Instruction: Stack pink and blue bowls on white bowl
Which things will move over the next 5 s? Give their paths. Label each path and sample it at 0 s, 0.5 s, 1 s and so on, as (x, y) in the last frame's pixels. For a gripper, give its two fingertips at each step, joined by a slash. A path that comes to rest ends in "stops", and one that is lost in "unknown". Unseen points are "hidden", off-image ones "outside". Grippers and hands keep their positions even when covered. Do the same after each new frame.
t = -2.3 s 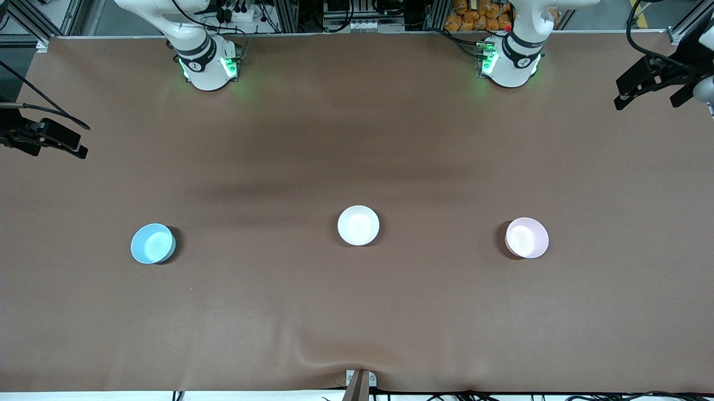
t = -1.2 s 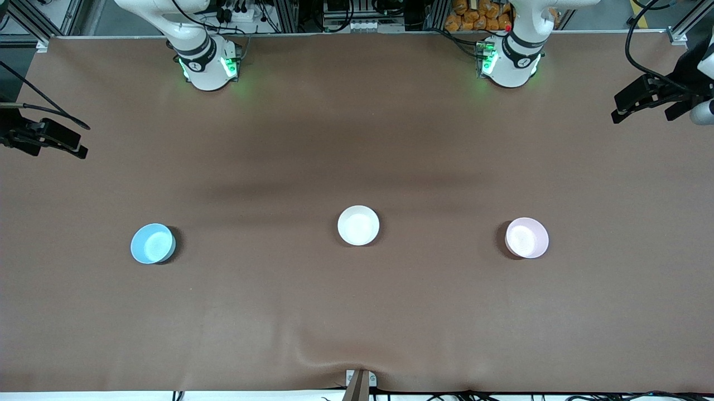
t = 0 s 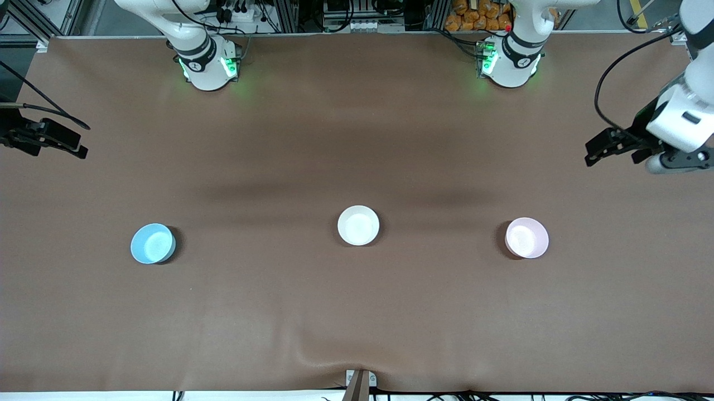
pink bowl: (527, 237) (527, 237) (527, 237) (527, 237) (527, 237) (527, 237) (527, 237) (526, 234) (513, 235) (484, 224) (425, 210)
robot's left gripper: (589, 163)/(632, 160) (570, 181)/(609, 178) (560, 193)/(596, 190) (549, 213)/(582, 209) (547, 225)/(575, 221) (543, 230)/(563, 227) (541, 233)/(555, 231) (544, 235)/(545, 235) (532, 238)/(533, 238) (502, 225)/(503, 225) (442, 208)/(443, 208)

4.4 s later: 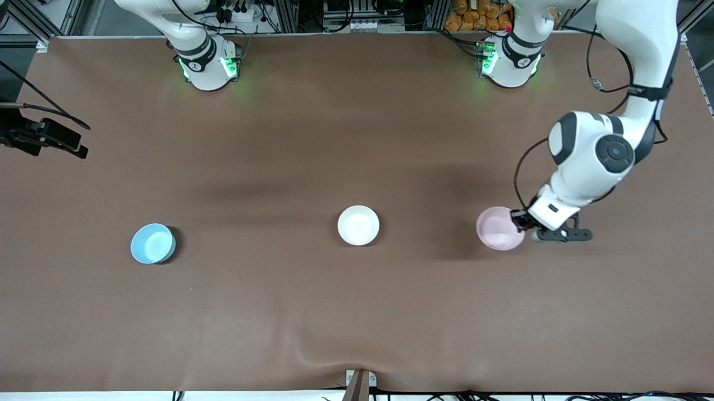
pink bowl: (500, 228) (441, 214) (383, 200) (361, 213) (355, 222) stops
blue bowl: (153, 243) (153, 243) (153, 243) (153, 243) (153, 243) (153, 243) (153, 243) (153, 243) (152, 241) (160, 227) (176, 206)
robot's left gripper: (518, 230)/(519, 230) (459, 214)/(460, 214) (400, 199)/(402, 199) (378, 216)/(379, 216) (373, 222)/(374, 222) (376, 222)/(377, 222) (377, 219)/(379, 219) (388, 222)/(414, 219) (492, 186)/(533, 181) (578, 160)/(623, 152) (590, 154)/(636, 147)
robot's right gripper: (41, 152)/(84, 154) (41, 152)/(84, 154) (41, 152)/(84, 155) (73, 175)/(111, 178) (81, 197)/(114, 203) (108, 224)/(138, 229) (118, 233)/(145, 240) (128, 235)/(149, 240) (141, 238)/(143, 238) (138, 232)/(138, 233) (159, 207)/(160, 207)

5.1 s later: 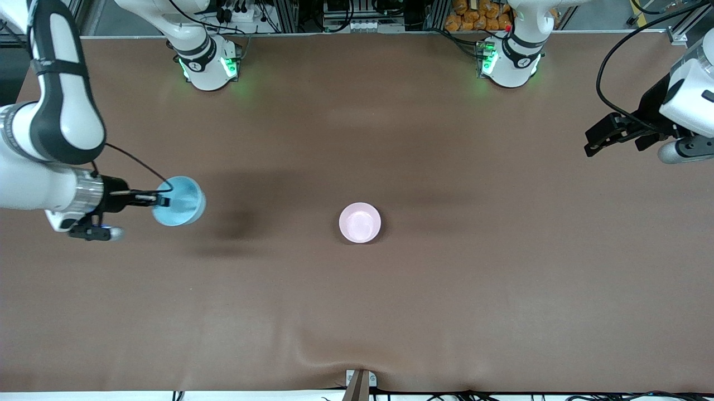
blue bowl: (178, 202) (259, 204) (316, 216) (345, 222) (356, 218) stops
robot's left gripper: (589, 153)/(636, 147) (570, 143)/(617, 141) (602, 136)/(648, 130) (618, 138)/(664, 129) (620, 139)/(666, 131) (620, 140)/(666, 133) stops
robot's right gripper: (166, 202)/(167, 202) (243, 202)/(244, 202) (307, 214)/(308, 215) (332, 216)/(333, 216) (343, 212)/(344, 212) (341, 216)/(342, 216) (340, 217)/(342, 217) (330, 213)/(351, 222) (321, 219)/(347, 231) (283, 218)/(312, 228) (185, 212)/(219, 219)

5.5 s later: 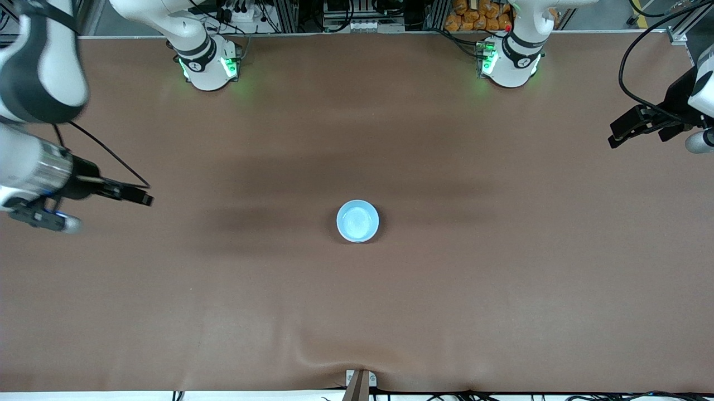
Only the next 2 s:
robot's left gripper: (613, 145)/(659, 138) (612, 146)/(658, 139) (613, 145)/(659, 139) (614, 135)/(662, 130) (603, 130)/(651, 126)
robot's right gripper: (115, 192)/(147, 199) (80, 160)/(118, 163) (53, 139)/(94, 139) (43, 138)/(87, 139) (39, 138)/(83, 138)

